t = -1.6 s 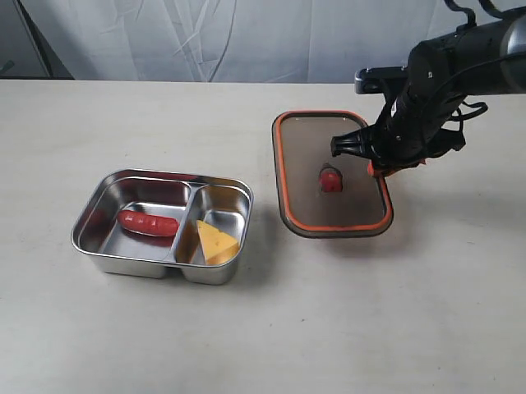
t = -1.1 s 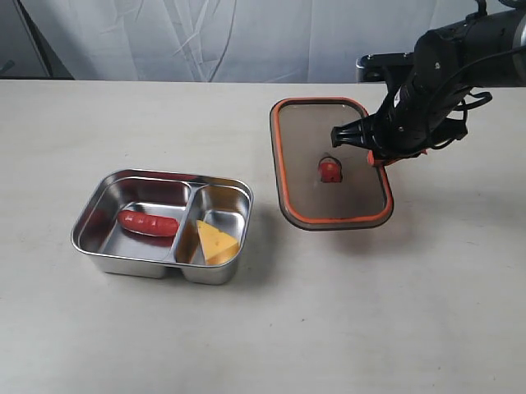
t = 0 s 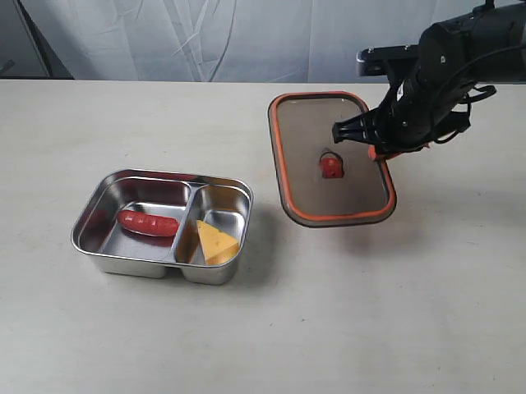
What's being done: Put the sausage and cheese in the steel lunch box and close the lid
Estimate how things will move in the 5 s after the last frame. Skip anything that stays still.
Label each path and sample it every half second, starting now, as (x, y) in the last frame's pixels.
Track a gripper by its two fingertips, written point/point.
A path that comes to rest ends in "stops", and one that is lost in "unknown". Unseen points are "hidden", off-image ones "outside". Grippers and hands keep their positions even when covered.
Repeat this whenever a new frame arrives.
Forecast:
transparent lid with orange seal: (331, 158) (329, 138) (327, 123) (323, 123) (255, 137) (233, 135) (211, 134) (191, 133) (176, 133) (161, 134) (130, 94)
robot's left gripper: outside (34, 118)/(34, 118) outside (101, 97)/(103, 94) (149, 103)/(163, 72) (137, 103)/(156, 76) (134, 101)/(154, 74) (148, 105)/(172, 81) (159, 95)/(166, 89) (147, 91)/(156, 89) (129, 36)/(138, 47)
robot's right gripper: (375, 150)/(384, 149) (383, 113)/(392, 111) (375, 113)/(384, 112) (366, 115)/(375, 114) (304, 126)/(312, 125) (285, 126)/(293, 124) (262, 127)/(271, 126) (245, 130)/(253, 129) (242, 126)/(250, 126) (244, 101)/(271, 96) (291, 57)/(319, 53)

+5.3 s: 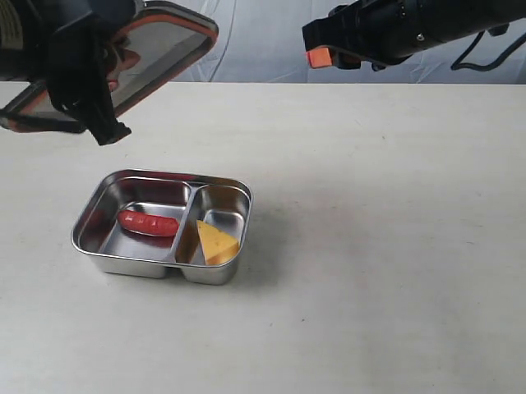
transparent lid with orange seal: (111, 70) (152, 125) (152, 165) (152, 197) (153, 199) (154, 203) (155, 207) (157, 212) (159, 217) stops
robot's left gripper: (127, 45)/(135, 60) (164, 121)/(167, 136) (187, 164)/(188, 177) (190, 192)/(190, 204) (193, 199)/(192, 212) (197, 199)/(197, 239) (193, 200)/(197, 244) (192, 227)/(195, 273) (191, 223)/(199, 270) (174, 255)/(183, 304) (136, 150)/(137, 151)
robot's right gripper: (314, 53)/(342, 50) (329, 54)/(357, 52) (327, 63)/(355, 61) (327, 65)/(354, 63) (327, 66)/(354, 64) (327, 67)/(354, 65) (327, 67)/(354, 65) (327, 67)/(354, 65) (327, 67)/(354, 65) (327, 68)/(354, 66) (306, 100)/(306, 100)

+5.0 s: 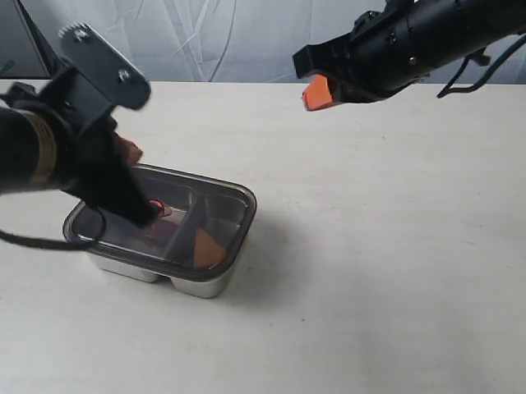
robot's left gripper: (136, 150)/(137, 151) (119, 173)/(120, 173) (127, 209)/(127, 209) (130, 216)/(130, 216) (131, 220)/(132, 220) (120, 153)/(120, 153) (13, 66)/(14, 66) outside stops
robot's right gripper: (306, 100)/(306, 100) (227, 183)/(227, 183) (230, 215)/(230, 215) (227, 224)/(227, 224) (228, 233)/(228, 233) (245, 173)/(245, 173) (328, 90)/(328, 90) (370, 157)/(370, 157) (414, 100)/(414, 100) outside outside

